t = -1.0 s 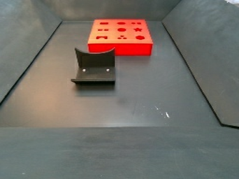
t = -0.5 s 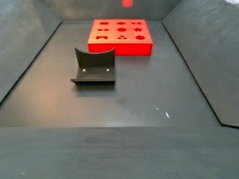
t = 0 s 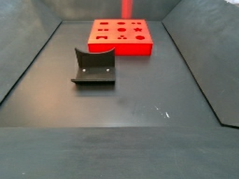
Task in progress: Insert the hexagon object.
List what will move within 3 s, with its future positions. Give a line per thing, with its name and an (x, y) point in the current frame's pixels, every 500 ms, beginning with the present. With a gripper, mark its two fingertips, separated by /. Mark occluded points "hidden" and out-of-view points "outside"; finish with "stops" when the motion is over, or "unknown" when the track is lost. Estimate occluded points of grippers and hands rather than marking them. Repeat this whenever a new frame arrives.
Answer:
red hexagonal peg: (127, 9) (135, 13) (137, 15) (143, 18) (142, 20) (141, 22) (141, 24)
robot gripper: outside outside outside (141, 2)/(150, 1) (140, 7)/(149, 6) (138, 15)/(147, 14) (137, 20)/(146, 19)

